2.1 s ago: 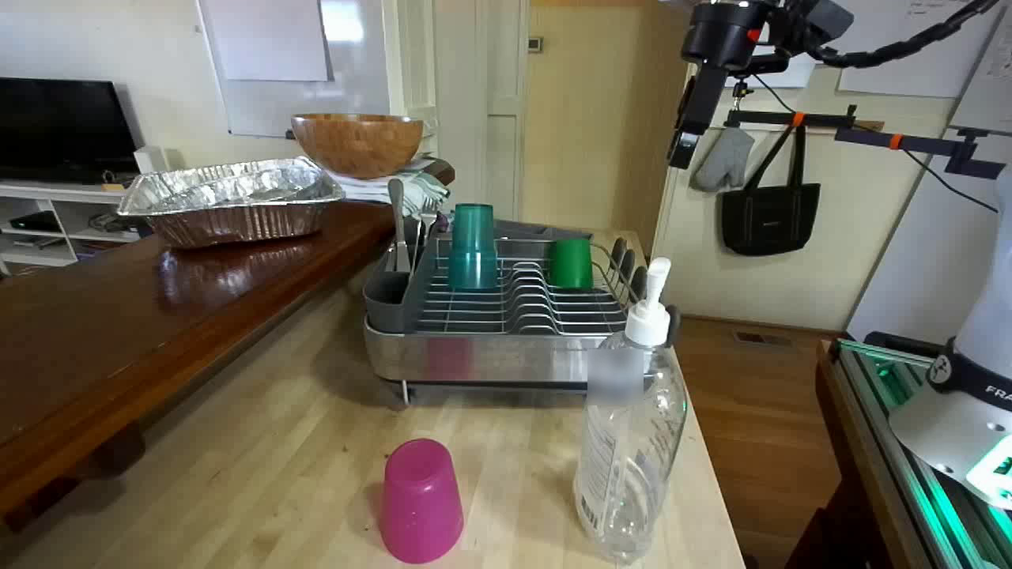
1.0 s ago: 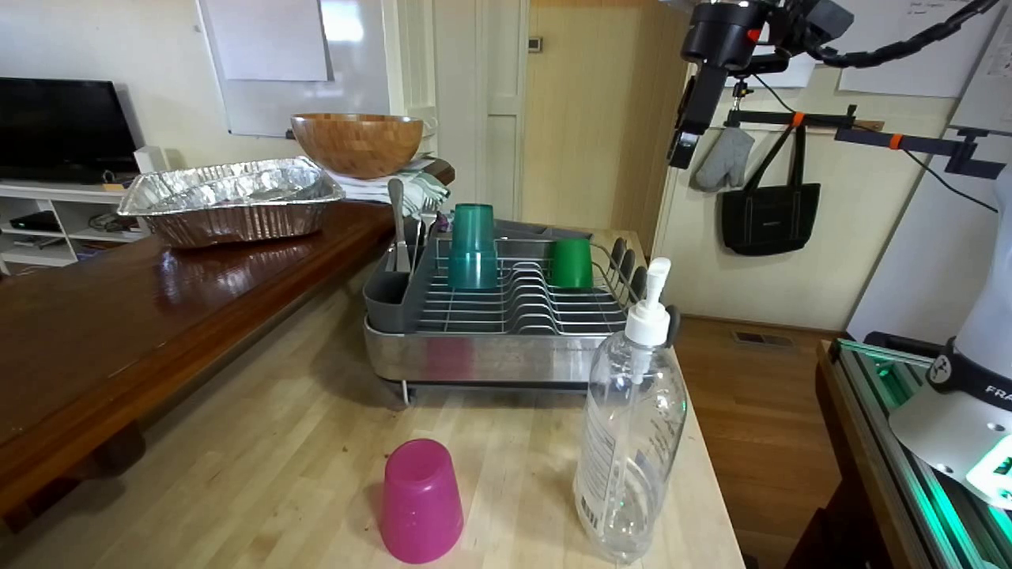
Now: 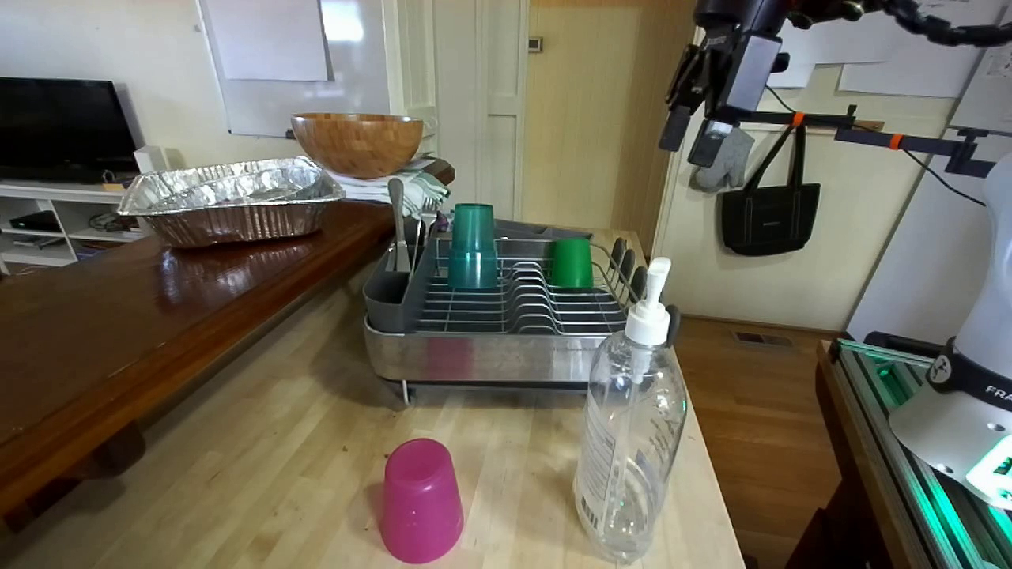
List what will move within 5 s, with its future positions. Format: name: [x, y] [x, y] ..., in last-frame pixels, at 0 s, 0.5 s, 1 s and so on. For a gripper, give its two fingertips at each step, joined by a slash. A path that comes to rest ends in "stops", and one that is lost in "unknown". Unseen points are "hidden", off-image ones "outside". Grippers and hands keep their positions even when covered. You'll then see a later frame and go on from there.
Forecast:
clear pump bottle: [631, 420] [631, 420] [631, 420] [631, 420] [631, 420] [629, 421] [624, 423] [615, 411] [611, 325] [628, 219] [660, 142]
gripper: [667, 151]/[696, 167] [655, 153]/[726, 176] [608, 191]/[700, 219] [601, 206]/[702, 236] [591, 299]/[712, 322] [568, 314]/[680, 330] [581, 327]/[662, 338] [598, 335]/[641, 341] [584, 246]/[624, 256] [650, 108]/[686, 115] [681, 45]/[708, 47]

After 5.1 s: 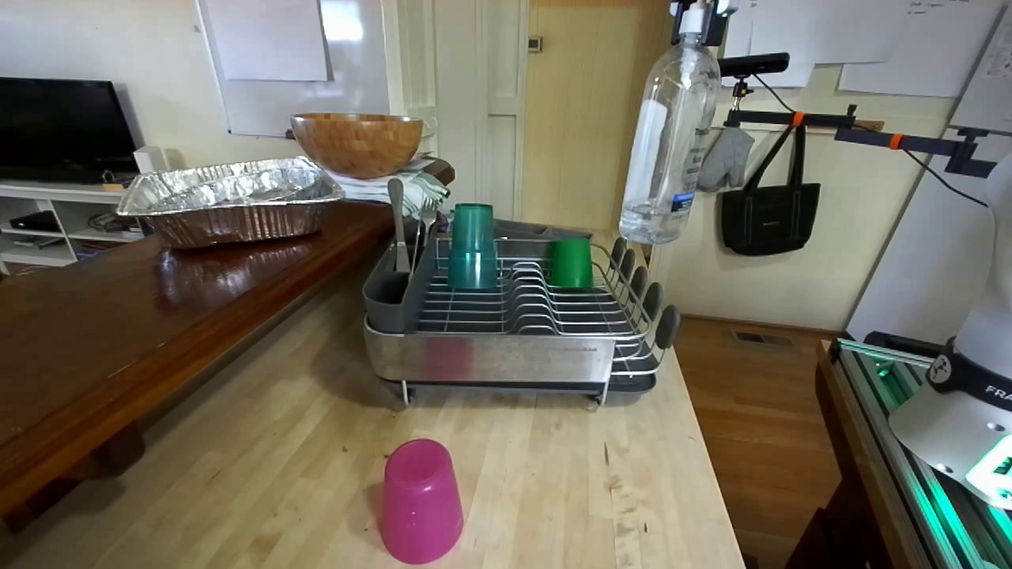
clear pump bottle: [669, 122] [670, 122] [672, 123] [667, 132] [659, 137] [649, 141] [636, 149] [620, 161] [615, 179] [609, 179] [604, 180]
gripper: [681, 46]/[707, 47] [676, 55]/[694, 57] [686, 66]/[692, 68] [683, 87]/[684, 89] [669, 92]/[670, 94] [665, 94]/[665, 97] [642, 103]/[641, 107] [627, 124]/[625, 128] [625, 144]/[620, 147] [622, 140]/[614, 142] [618, 140]/[609, 143]

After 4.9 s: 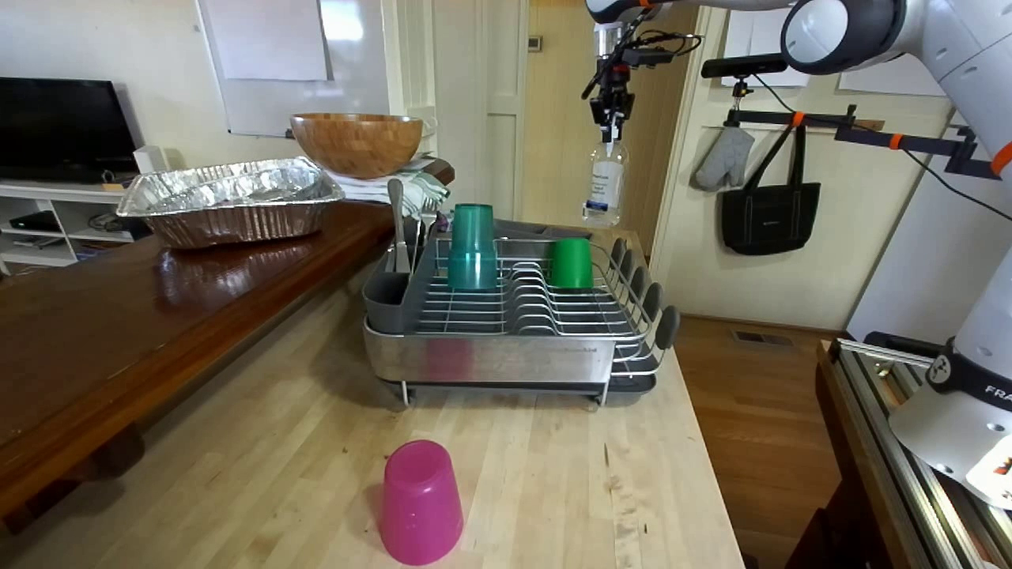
gripper: [618, 139]/[609, 142] [617, 146]/[608, 149] [614, 156]/[605, 159] [612, 162]/[603, 165] [619, 157]/[601, 162] [633, 88]/[611, 94] [613, 23]/[604, 25] [604, 19]/[601, 20] [575, 14]/[581, 17] [511, 14]/[542, 13] [496, 44]/[554, 41]

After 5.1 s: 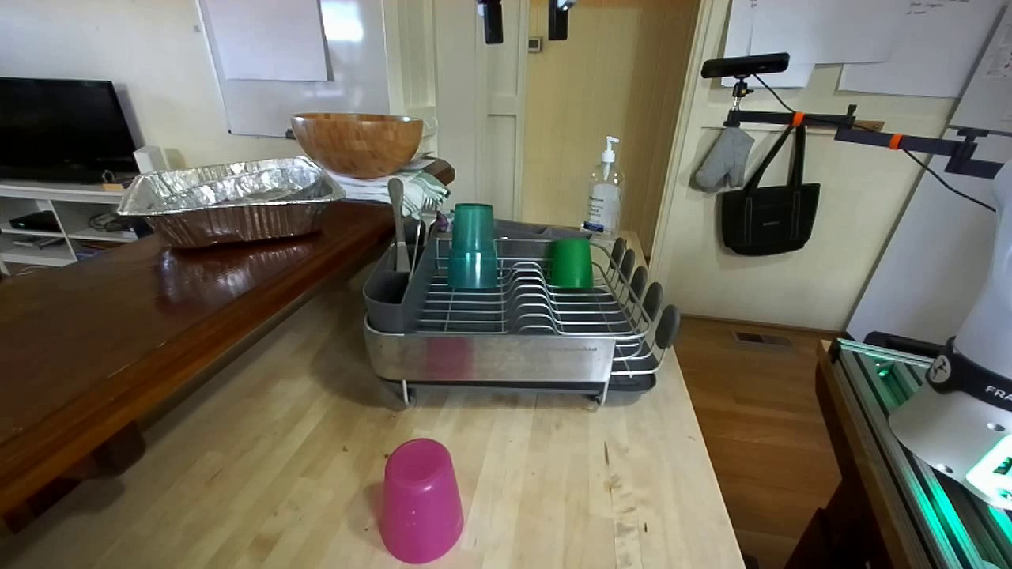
pink plastic cup: [421, 501] [421, 501] [421, 501] [421, 501] [421, 501] [421, 501] [421, 503] [421, 504] [424, 505] [438, 501] [453, 497]
gripper: [497, 44]/[555, 42] [479, 65]/[546, 63] [407, 186]/[508, 189] [385, 279]/[488, 286] [386, 285]/[484, 299] [405, 408]/[480, 453] [389, 452]/[453, 508] [383, 464]/[453, 516] [389, 503]/[467, 543] [425, 481]/[501, 509] [459, 431]/[528, 456]

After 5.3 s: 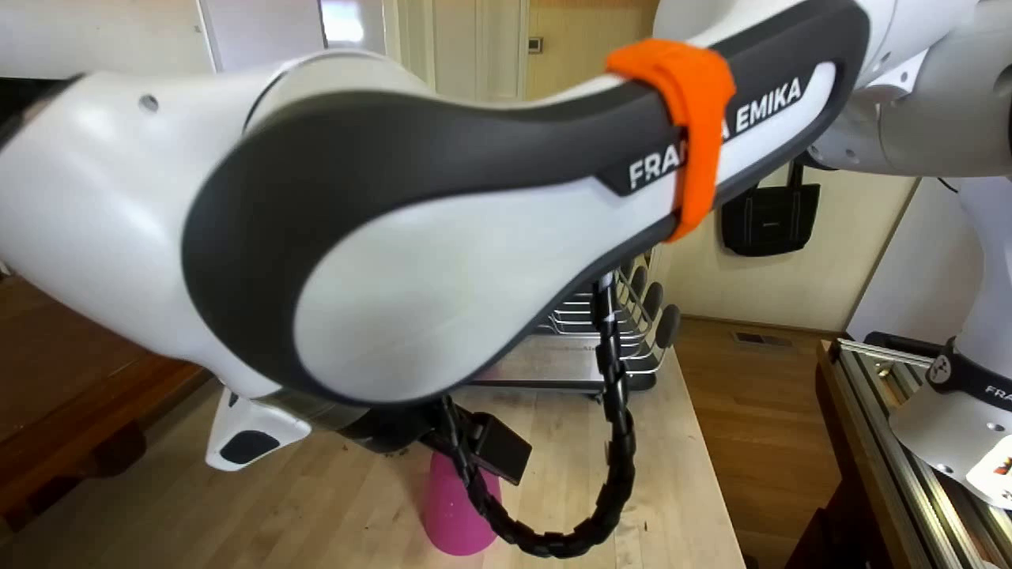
gripper: [443, 439]/[515, 467] [429, 443]/[503, 476] [454, 458]/[524, 528] [456, 441]/[525, 512] [407, 412]/[480, 476] [385, 470]/[465, 514] [433, 505]/[516, 545] [431, 505]/[519, 531] [425, 490]/[510, 507] [419, 458]/[499, 465] [431, 480]/[516, 486]

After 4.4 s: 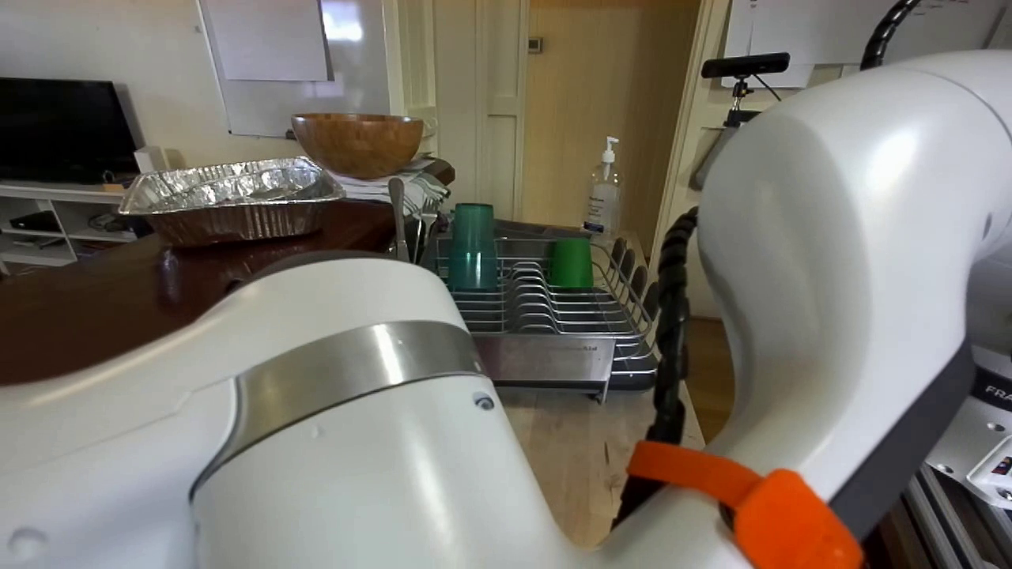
pink plastic cup: hidden hidden [505, 482] [512, 478] [517, 475] [519, 474] [518, 471] [488, 472] [401, 488] [313, 504] [261, 514]
gripper: [419, 461]/[500, 469] [422, 474]/[505, 481] [467, 493]/[554, 498] [473, 495]/[555, 501] [475, 492]/[556, 500] [476, 477]/[554, 502] [486, 473]/[547, 500] [471, 459]/[525, 495] [411, 459]/[454, 503] [288, 490]/[319, 558] [207, 508]/outside

